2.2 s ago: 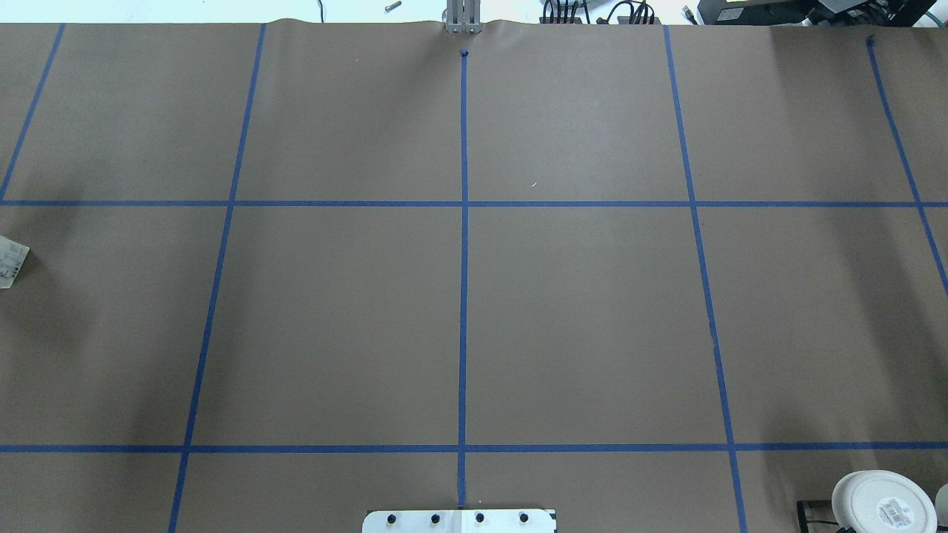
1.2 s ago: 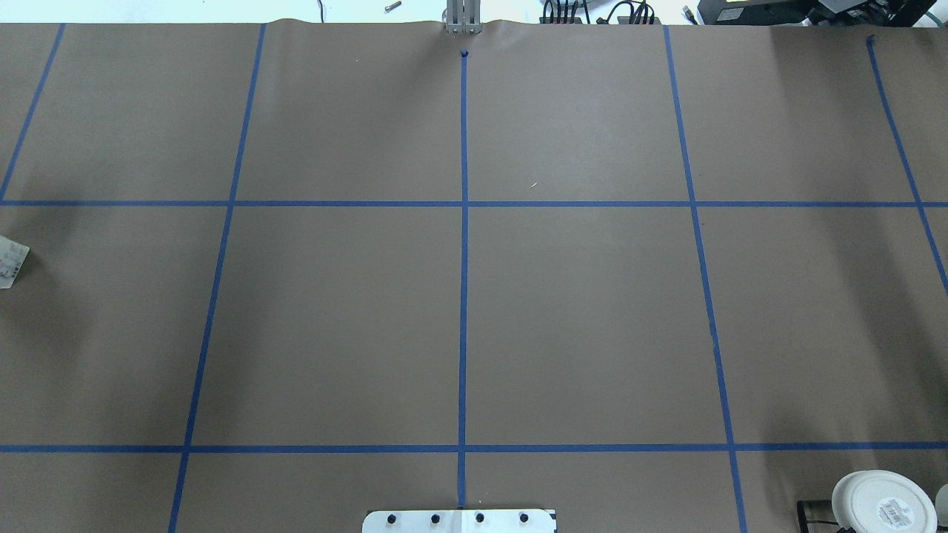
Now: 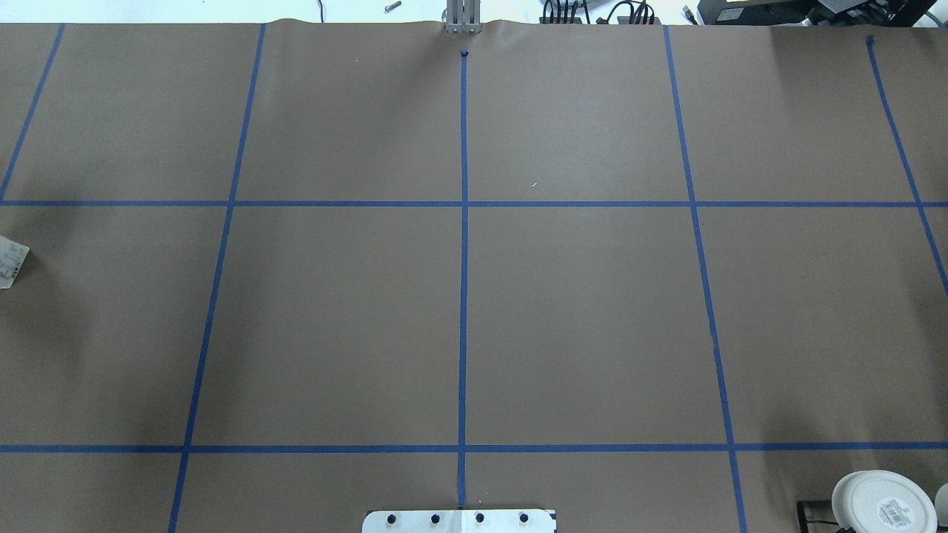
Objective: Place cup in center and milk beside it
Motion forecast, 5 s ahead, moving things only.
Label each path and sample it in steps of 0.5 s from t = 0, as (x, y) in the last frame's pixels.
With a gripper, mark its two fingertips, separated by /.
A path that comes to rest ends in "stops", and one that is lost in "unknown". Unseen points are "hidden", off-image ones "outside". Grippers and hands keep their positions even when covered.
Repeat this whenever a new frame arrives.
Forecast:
white mug: hidden hidden hidden hidden (921, 183) (812, 161) (700, 188) (588, 232) (477, 275) (458, 278) (465, 274)
robot's right gripper: outside outside outside outside outside (820, 142)/(822, 142) (624, 198)/(627, 199) (501, 258)/(504, 259) (476, 289)/(479, 290) (489, 284)/(491, 285) (484, 270)/(509, 278)

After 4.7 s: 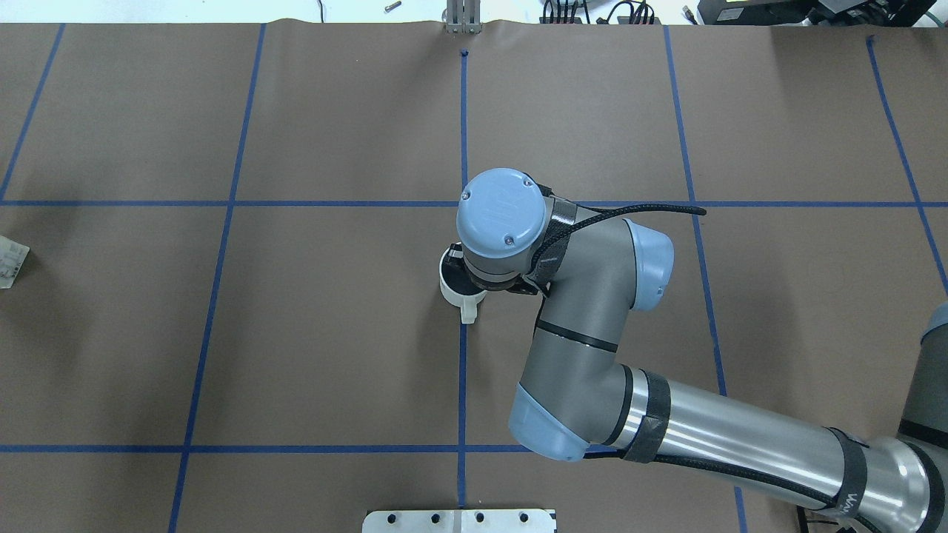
blue and white milk carton: (9, 262) (9, 262) (9, 262) (9, 262) (9, 262) (9, 262) (9, 262) (9, 262) (9, 262) (25, 244) (48, 219)
robot's right gripper: (494, 284)/(498, 285) (480, 245)/(518, 258) (552, 149)/(614, 161) (749, 105)/(812, 101) outside outside outside stops

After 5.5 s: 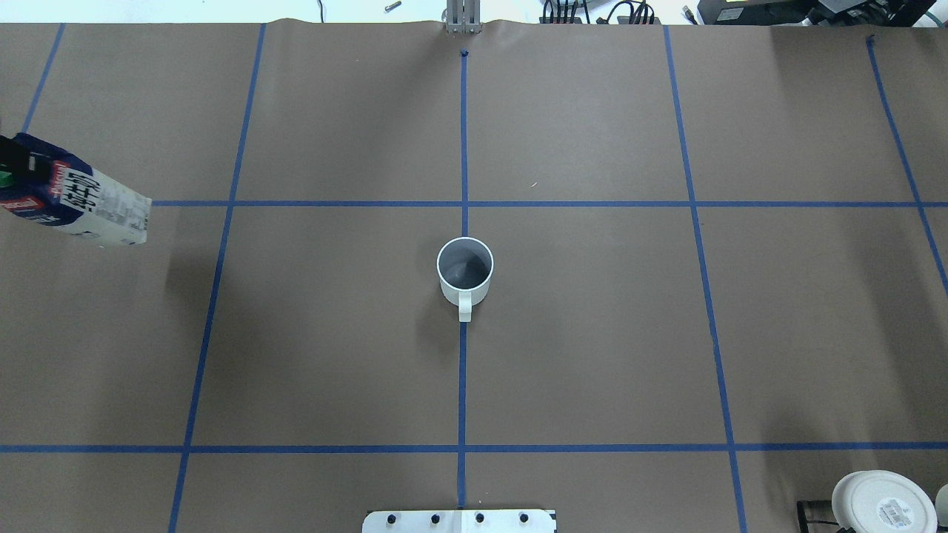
blue and white milk carton: (71, 194) (250, 205) (371, 242) (398, 256) (405, 269) stops
robot's left gripper: (33, 179)/(58, 178) (235, 186)/(263, 182) (351, 213)/(380, 209) (381, 229)/(410, 227) (387, 244)/(417, 242) (347, 213)/(413, 211) (191, 153)/(258, 168) outside/(31, 177) outside outside outside

